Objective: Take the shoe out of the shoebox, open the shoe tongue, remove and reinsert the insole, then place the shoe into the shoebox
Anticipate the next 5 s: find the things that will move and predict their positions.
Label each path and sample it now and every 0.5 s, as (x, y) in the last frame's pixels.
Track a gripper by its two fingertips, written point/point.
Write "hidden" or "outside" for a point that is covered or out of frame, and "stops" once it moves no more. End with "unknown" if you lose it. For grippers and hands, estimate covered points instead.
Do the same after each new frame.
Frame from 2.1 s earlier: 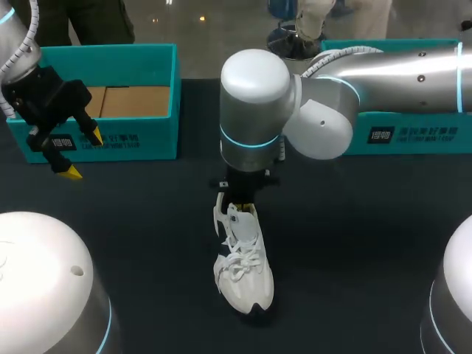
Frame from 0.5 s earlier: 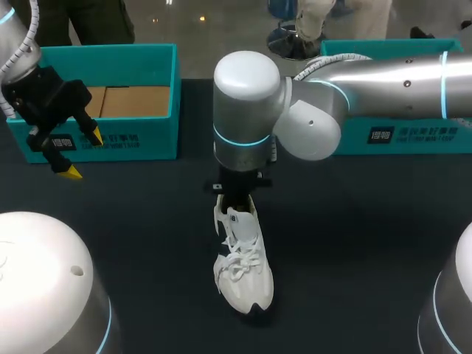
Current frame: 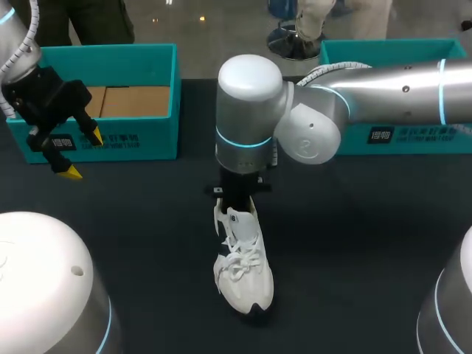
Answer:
robot's right gripper: (233, 217)/(233, 217) (230, 208)/(230, 208) (231, 216)/(231, 216) (235, 224)/(235, 224) (228, 223)/(244, 222) (219, 223)/(250, 222) (214, 222)/(253, 220) (215, 213)/(255, 210) (223, 212)/(264, 209) (217, 221)/(260, 219) (237, 235)/(247, 235)

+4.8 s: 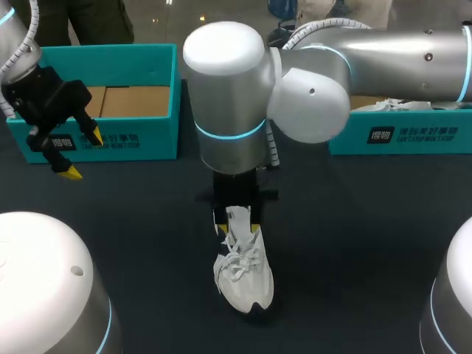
robot's right gripper: (226, 230)/(250, 230) (244, 234)/(245, 234) (245, 231)/(245, 231) (243, 228)/(243, 228) (239, 211)/(239, 211) (232, 199)/(244, 192) (225, 204)/(254, 184) (233, 196)/(247, 166) (237, 192)/(239, 158) (230, 188)/(228, 155) (228, 190)/(226, 158)

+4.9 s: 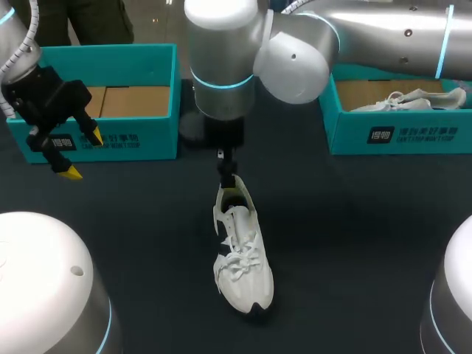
white sneaker: (243, 249) (243, 249) (243, 249) (243, 249) (249, 245) (268, 200) (274, 162) (273, 153) (299, 133) (331, 108) (355, 92)
robot's right gripper: (228, 189)/(226, 157) (231, 193)/(230, 162) (232, 199)/(231, 169) (235, 191)/(234, 180) (232, 187)/(232, 184) (246, 143)/(246, 139) (255, 93)/(255, 90) (253, 91)/(252, 87) (253, 90)/(253, 87) (311, 51)/(311, 48) (342, 41)/(342, 38)

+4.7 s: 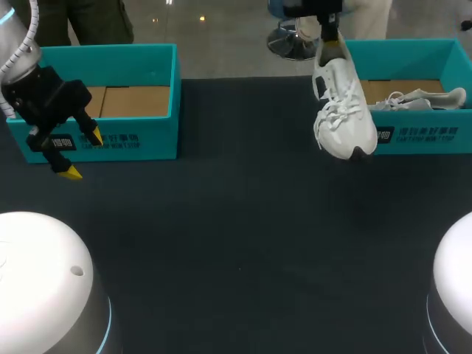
white sneaker: (344, 99) (362, 88) (380, 76) (398, 65) (405, 58) (409, 51) (399, 47) (390, 43) (387, 39) (390, 34) (394, 33)
robot's right gripper: (336, 43)/(336, 40) (342, 41)/(343, 38) (352, 35)/(352, 32) (397, 14)/(398, 11) (418, 10)/(419, 8) (422, 9)/(423, 7) (423, 9)/(424, 7) (421, 6)/(423, 4) (434, 8)/(437, 7) (445, 3)/(449, 2) (449, 8)/(452, 7)

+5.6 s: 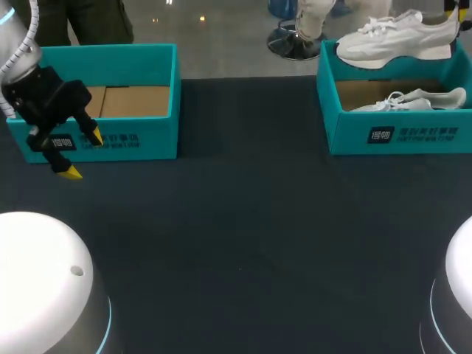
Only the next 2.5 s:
white sneaker: (400, 41) (400, 59) (399, 72) (397, 84) stops
robot's right gripper: (455, 20)/(459, 20) (454, 42)/(458, 42) (455, 58)/(458, 58) (448, 74)/(451, 74) (442, 72)/(456, 72) (425, 46)/(460, 50)

